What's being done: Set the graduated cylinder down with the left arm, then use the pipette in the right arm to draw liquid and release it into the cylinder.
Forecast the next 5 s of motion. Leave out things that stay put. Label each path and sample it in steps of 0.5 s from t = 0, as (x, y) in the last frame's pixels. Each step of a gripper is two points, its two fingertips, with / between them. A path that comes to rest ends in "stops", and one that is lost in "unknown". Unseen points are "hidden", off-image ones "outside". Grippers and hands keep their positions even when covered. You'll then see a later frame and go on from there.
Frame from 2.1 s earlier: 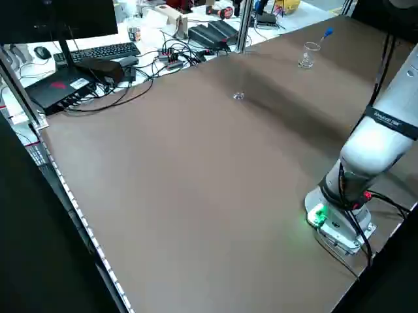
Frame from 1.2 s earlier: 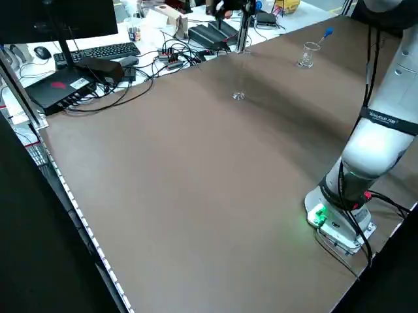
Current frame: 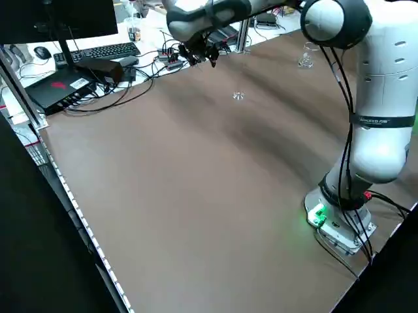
left gripper: (193, 65)/(214, 67) (205, 70)/(223, 76) (217, 74)/(233, 85) (229, 78)/(243, 93) (236, 77)/(251, 89) (238, 77)/(251, 87) (240, 76)/(251, 85) (241, 77)/(250, 83) (242, 77)/(248, 82) (244, 77)/(249, 80) (252, 72)/(257, 75)

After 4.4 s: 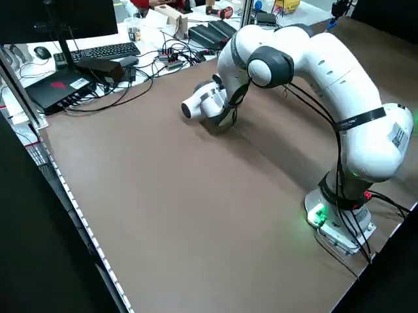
left gripper: (242, 78)/(247, 81) (250, 73)/(255, 76) (259, 68)/(263, 71) (269, 63)/(273, 66) (286, 58)/(291, 61) (293, 58)/(298, 61) (296, 60)/(301, 62) (295, 61)/(300, 64) (294, 63)/(299, 66) (291, 63)/(301, 67) (287, 59)/(304, 67)

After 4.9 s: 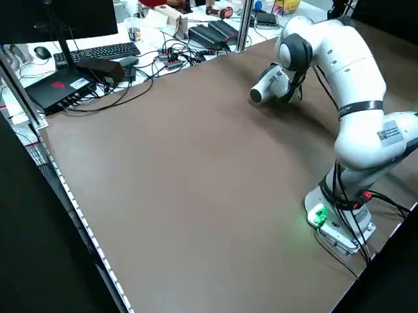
pipette with blue bulb: hidden hidden hidden hidden hidden hidden (317, 43) (316, 43) (317, 41) (322, 34) (324, 30)
left gripper: (287, 60)/(305, 68) (284, 56)/(301, 64) (280, 52)/(297, 60) (275, 48)/(292, 56) (261, 43)/(280, 49) (247, 37)/(267, 41) (241, 33)/(261, 35) (245, 30)/(266, 29) (247, 27)/(268, 23) (244, 20)/(265, 17) (243, 19)/(265, 16)
right gripper: (327, 23)/(330, 25) (327, 23)/(330, 25) (327, 24)/(330, 26) (327, 24)/(330, 26) (326, 25)/(330, 27) (326, 26)/(330, 28) (326, 26)/(330, 28) (326, 24)/(330, 26) (327, 22)/(332, 24) (332, 15)/(337, 17) (334, 11)/(338, 13)

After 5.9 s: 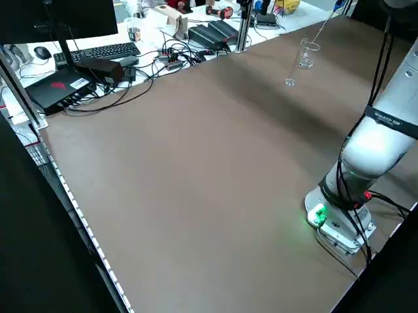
pipette with blue bulb: (325, 23) (325, 21) (325, 20) (325, 18) (325, 16) (325, 16) (325, 17) (325, 18) (325, 16) stops

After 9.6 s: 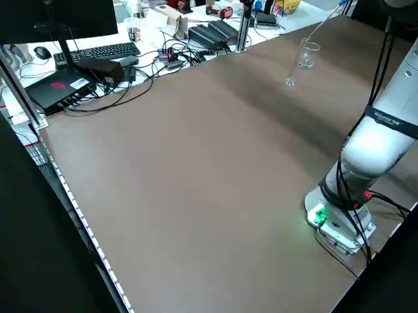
pipette with blue bulb: (326, 20) (327, 15) (328, 11) (328, 15) (326, 23) (324, 30) (322, 36) (320, 41) stops
left gripper: (246, 17)/(267, 14) (247, 16)/(267, 12) (247, 14)/(268, 11) (248, 13)/(269, 10) (250, 14)/(271, 10) (253, 16)/(274, 13) (256, 18)/(277, 16) (261, 22)/(282, 20) (270, 27)/(289, 25) (273, 33)/(291, 31) (266, 43)/(286, 40)
right gripper: (342, 0)/(347, 2) outside outside outside (339, 6)/(343, 8) (335, 12)/(340, 14) (332, 19)/(337, 21) (329, 24)/(335, 26) (328, 26)/(333, 28) stops

